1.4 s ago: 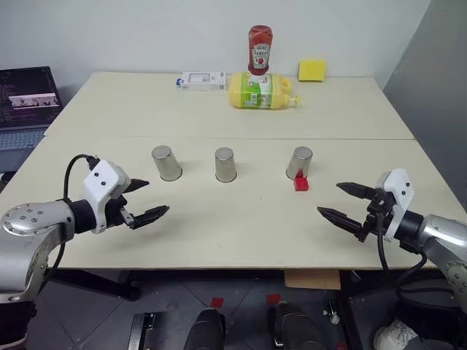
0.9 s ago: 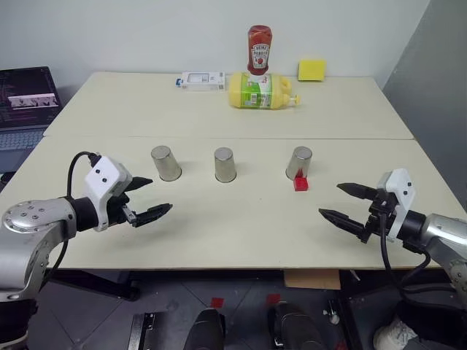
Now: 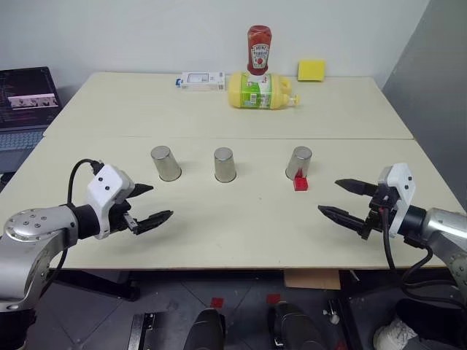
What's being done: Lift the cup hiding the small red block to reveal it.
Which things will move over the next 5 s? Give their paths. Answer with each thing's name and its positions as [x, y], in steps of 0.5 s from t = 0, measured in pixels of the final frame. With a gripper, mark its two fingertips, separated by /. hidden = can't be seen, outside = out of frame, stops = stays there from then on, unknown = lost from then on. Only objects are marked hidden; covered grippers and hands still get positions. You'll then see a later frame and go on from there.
steel cup: [299, 163] [299, 164] [300, 166] [300, 168] [263, 158] [241, 164] [233, 166] [233, 166] [214, 154] [200, 160] [196, 166]
steel cup: [225, 165] [225, 165] [225, 165] [225, 165] [261, 169] [297, 169] [311, 169] stops
small red block: [301, 184] hidden hidden hidden hidden hidden hidden hidden [232, 173] stops
left gripper: [153, 187]/[174, 212] [154, 186]/[174, 210] [155, 184]/[175, 209] [155, 183]/[176, 208] [172, 174]/[192, 196] [195, 162]/[213, 183] [212, 155]/[229, 173] [226, 153]/[242, 166] [215, 142]/[229, 152] [202, 149]/[216, 159] [197, 151]/[217, 165]
right gripper: [335, 182]/[317, 206] [334, 184]/[317, 209] [333, 187]/[317, 212] [333, 189]/[317, 214] [321, 186]/[306, 213] [306, 183]/[292, 211] [297, 183]/[283, 213] [295, 185]/[281, 216] [293, 187]/[278, 218] [291, 188]/[277, 219] [290, 189]/[276, 219]

